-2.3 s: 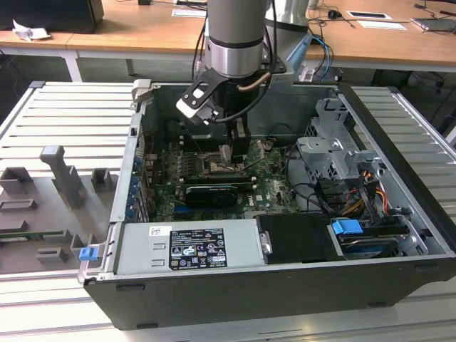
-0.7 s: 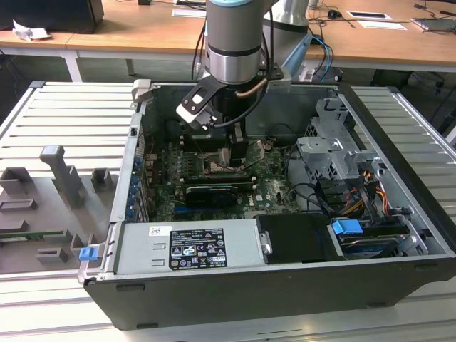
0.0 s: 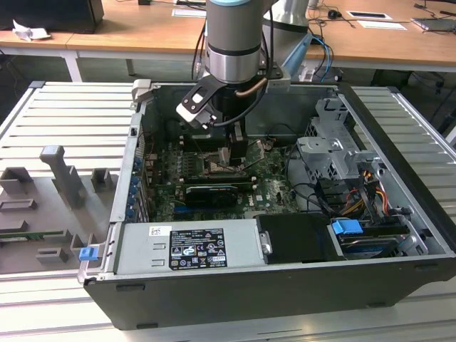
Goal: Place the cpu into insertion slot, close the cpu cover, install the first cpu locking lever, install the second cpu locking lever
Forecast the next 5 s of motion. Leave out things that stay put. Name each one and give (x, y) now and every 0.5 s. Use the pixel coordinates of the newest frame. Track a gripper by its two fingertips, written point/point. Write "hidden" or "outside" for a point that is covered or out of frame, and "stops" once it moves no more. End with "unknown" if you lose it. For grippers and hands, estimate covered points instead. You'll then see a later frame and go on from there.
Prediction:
square silver CPU: (231, 156) (231, 156) (231, 155) (231, 155) (230, 155) (228, 155) (227, 156) (225, 156) (223, 157) stops
gripper: (235, 167)/(232, 151) (234, 167)/(232, 152) (234, 167)/(232, 151) (234, 166)/(232, 151) (234, 166)/(231, 150) (232, 164)/(230, 149) (229, 166)/(227, 151) (226, 167)/(224, 152) (223, 167)/(222, 153) stops

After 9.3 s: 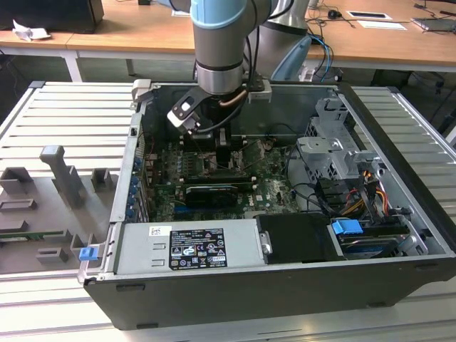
gripper: (223, 170)/(222, 153) (223, 167)/(222, 156) (223, 162)/(222, 160) (223, 160)/(223, 160) (223, 160)/(223, 160) (223, 159)/(223, 159) (229, 159)/(229, 159) (230, 159)/(230, 159) (230, 156)/(230, 156) stops

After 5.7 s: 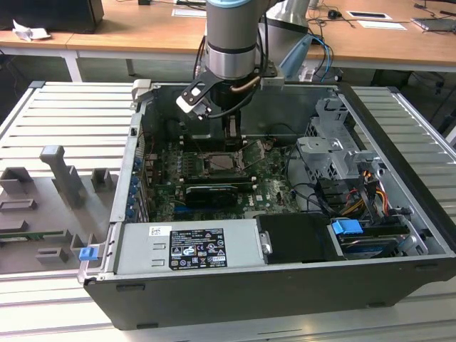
gripper: (230, 153)/(230, 153) (231, 153)/(231, 153) (233, 153)/(233, 152) (233, 151)/(233, 151) (233, 151)/(233, 151) (234, 151)/(234, 150) (236, 150)/(236, 150) (237, 150)/(237, 150) stops

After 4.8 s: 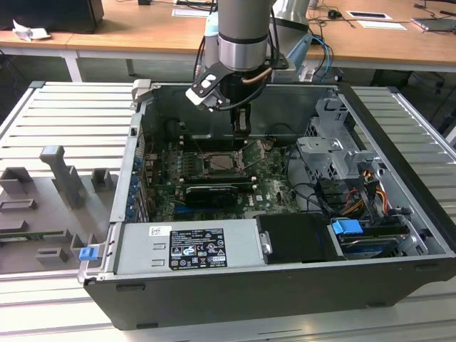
gripper: (238, 148)/(238, 147) (239, 145)/(239, 145) (246, 145)/(246, 144) (253, 144)/(253, 144) (259, 144)/(259, 144) (262, 144)/(262, 144) (265, 144)/(265, 144) (268, 144)/(268, 144) (271, 144)/(271, 144) (274, 144)/(274, 144) (278, 144)/(278, 144)

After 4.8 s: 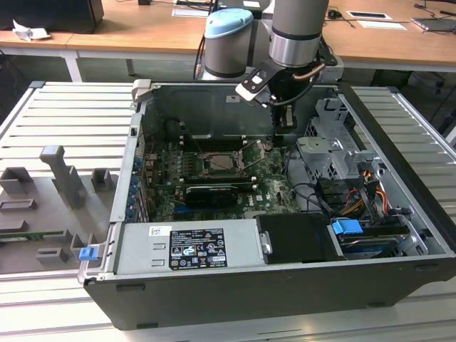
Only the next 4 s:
metal CPU cover frame: (251, 155) (251, 155) (251, 155) (251, 155) (250, 155) (248, 153) (246, 153) (244, 152) (243, 151)
gripper: (276, 144)/(276, 144) (278, 144)/(278, 144) (277, 147)/(277, 147) (273, 150)/(273, 150) (267, 151)/(267, 151) (264, 151)/(264, 151) (263, 151)/(263, 151) (260, 151)/(260, 151) (257, 151)/(257, 151)

